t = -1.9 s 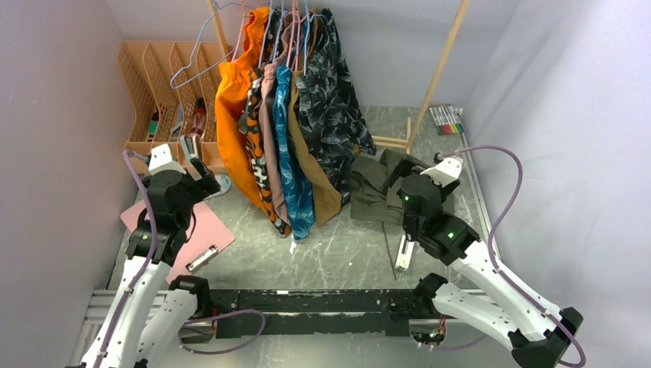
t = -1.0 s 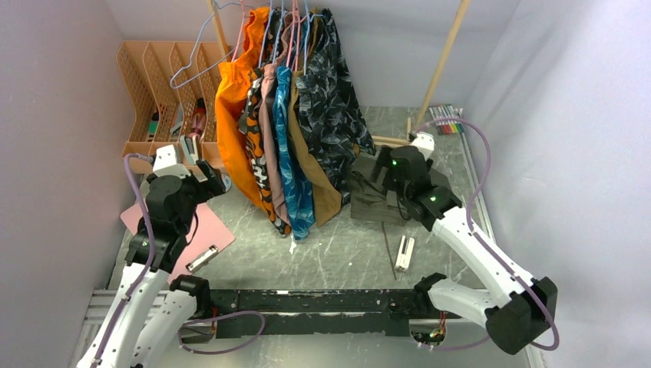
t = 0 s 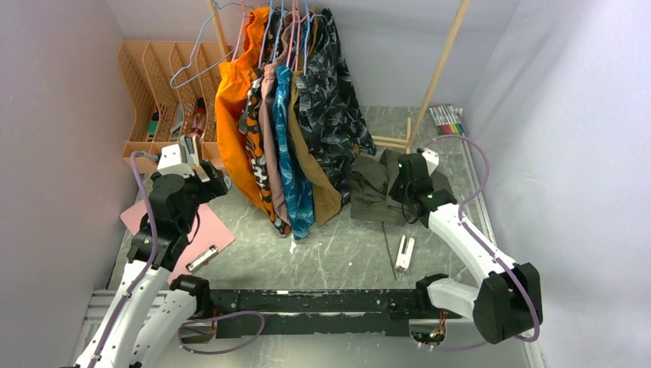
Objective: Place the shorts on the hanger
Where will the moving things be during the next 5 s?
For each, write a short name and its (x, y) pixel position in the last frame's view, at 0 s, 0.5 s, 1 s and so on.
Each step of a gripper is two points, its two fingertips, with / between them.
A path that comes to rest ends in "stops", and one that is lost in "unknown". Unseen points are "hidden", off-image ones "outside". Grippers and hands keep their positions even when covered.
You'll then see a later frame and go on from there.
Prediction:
olive green shorts: (397, 188) (397, 188) (393, 189) (359, 158) (342, 186) (350, 222) (356, 226) (351, 234) (349, 235) (345, 229) (338, 216)
robot's left gripper: (190, 179)/(220, 172) (190, 180)/(221, 172) (185, 180)/(214, 171) (172, 182)/(202, 171) (169, 184)/(199, 172) (171, 184)/(200, 172) (176, 184)/(205, 172) (188, 179)/(219, 172) (198, 177)/(228, 171) (185, 175)/(216, 169) (191, 167)/(222, 170)
robot's right gripper: (395, 190)/(395, 190) (387, 195)/(396, 199) (394, 176)/(394, 176) (381, 80)/(381, 80) (395, 92)/(395, 92) (418, 136)/(418, 136) (408, 117)/(408, 118) (355, 148)/(378, 157) (367, 222)/(391, 230) (374, 248)/(379, 250) (339, 170)/(350, 174)

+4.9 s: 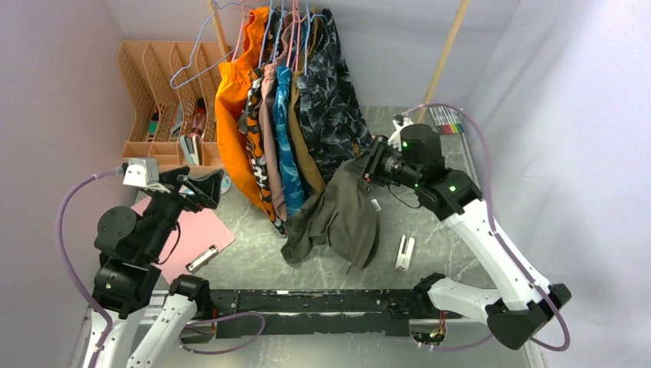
olive green shorts: (338, 217) (339, 216) (340, 216) (340, 216) (340, 216) (341, 213) (342, 211) (342, 211) (341, 209) (332, 210) (318, 213)
robot's left gripper: (190, 166)/(221, 169) (205, 175)/(235, 179) (212, 179)/(240, 177) (238, 190)/(260, 196) (265, 215)/(285, 223) (294, 238)/(318, 252) (296, 238)/(321, 251) (298, 244)/(323, 257) (300, 239)/(325, 251) (293, 231)/(318, 233) (291, 231)/(292, 231)
robot's right gripper: (345, 168)/(352, 171) (356, 210)/(374, 216) (349, 245)/(364, 249) (314, 234)/(316, 235) (341, 232)/(362, 236) (344, 252)/(354, 255) (332, 241)/(346, 246) (330, 243)/(332, 244) (316, 214)/(316, 214) (306, 217)/(306, 218) (303, 205)/(316, 216)

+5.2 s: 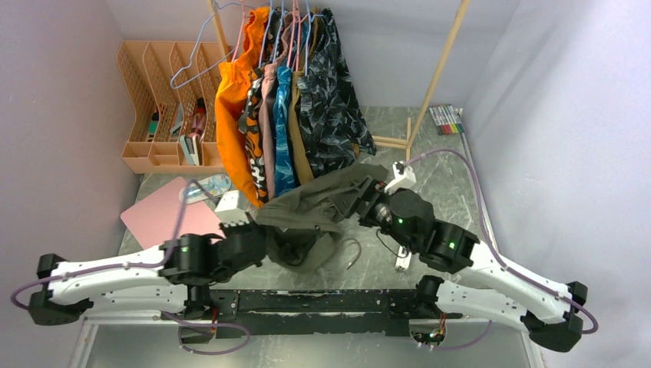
olive green shorts: (311, 215) (297, 224) (297, 226) (294, 221) (293, 208) (317, 193) (316, 205) (307, 229) stops
robot's left gripper: (265, 228)/(266, 228) (243, 217)/(243, 217) (242, 216)/(242, 216) (243, 215)/(244, 215) (246, 188)/(247, 188) (273, 161)/(274, 162) (285, 162)/(286, 162) (289, 188)/(290, 189) (288, 181)/(289, 181) (285, 178)/(286, 179) (275, 190)/(290, 195)
robot's right gripper: (331, 195)/(349, 201) (319, 238)/(338, 232) (297, 257)/(312, 245) (298, 249)/(308, 243) (324, 184)/(324, 184) (378, 153)/(378, 153) (365, 175)/(365, 175) (360, 227)/(360, 227) (327, 231)/(351, 222) (325, 223)/(350, 211) (343, 213)/(343, 213)

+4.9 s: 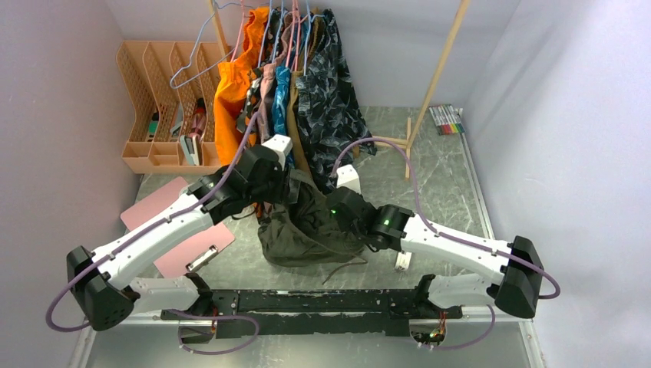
olive green shorts: (306, 226) (307, 225) (306, 220) (300, 202) (291, 222) (291, 225) (289, 226) (289, 227) (298, 172) (277, 163) (279, 192)
robot's left gripper: (278, 186)/(288, 190) (275, 212)/(298, 218) (286, 218)/(289, 218) (241, 158)/(242, 158) (247, 202)/(248, 202) (254, 207)/(254, 207) (257, 205)/(258, 205) (257, 204)/(258, 204) (243, 143)/(244, 143) (198, 129)/(199, 130) (226, 143)/(227, 144)
robot's right gripper: (343, 212)/(343, 212) (339, 216)/(339, 216) (336, 215)/(337, 215) (361, 156)/(361, 156) (358, 205)/(359, 205) (347, 202)/(359, 203) (344, 221)/(361, 221) (349, 238)/(355, 238) (374, 131)/(374, 131) (374, 127)/(374, 127) (387, 149)/(387, 149)

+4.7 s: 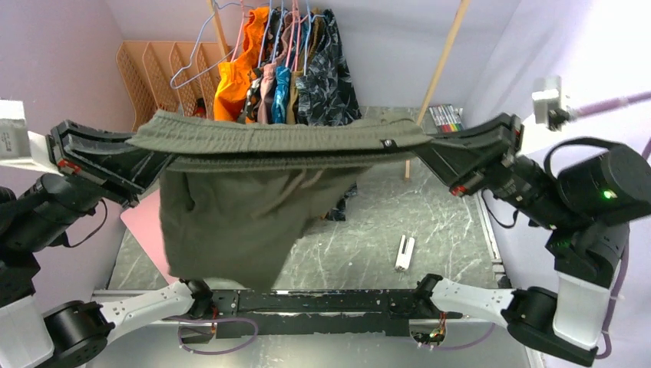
olive green shorts: (262, 187) (295, 197) (315, 214) (312, 232) stops
robot's left gripper: (183, 131)/(183, 131) (243, 149)/(243, 149) (266, 191)/(266, 191) (256, 191)/(256, 191) (253, 196)/(254, 196) (259, 186)/(260, 186) (258, 183)/(259, 183) (250, 182)/(268, 184) (237, 203)/(262, 202) (249, 205)/(262, 201) (250, 196)/(251, 196)
robot's right gripper: (406, 133)/(406, 133) (391, 154)/(391, 154) (351, 206)/(351, 206) (354, 223)/(354, 223) (343, 230)/(358, 232) (337, 220)/(357, 217) (340, 216)/(358, 210) (344, 212)/(344, 212) (345, 216)/(345, 216) (341, 221)/(341, 221) (334, 227)/(351, 225)

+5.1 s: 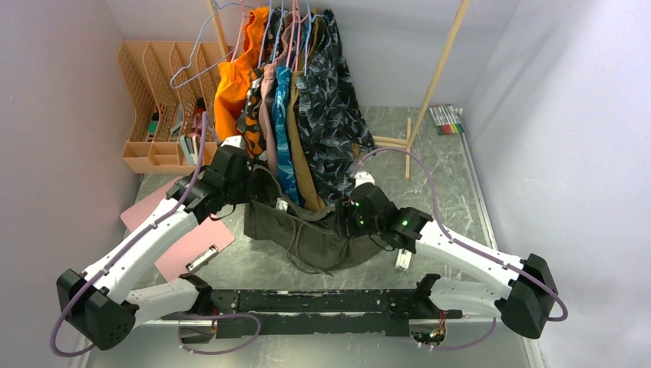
olive green shorts: (307, 230) (307, 230) (305, 219) (282, 169) (280, 195) (276, 218) (301, 202) (282, 216) (293, 232) (291, 237) (291, 240)
robot's left gripper: (249, 192)/(250, 192) (249, 192)/(249, 192) (247, 185)/(247, 185) (164, 139)/(165, 139) (164, 133)/(165, 134) (235, 136)/(236, 136) (246, 163)/(246, 163) (228, 170)/(228, 170) (269, 182)/(269, 182) (263, 202)/(264, 202) (255, 215)/(274, 213)
robot's right gripper: (334, 227)/(352, 222) (325, 222)/(344, 212) (336, 195)/(336, 195) (405, 122)/(405, 122) (404, 140)/(404, 140) (363, 146)/(364, 146) (383, 159)/(383, 159) (383, 144)/(383, 144) (367, 183)/(368, 183) (359, 207)/(359, 207) (352, 219)/(364, 221)

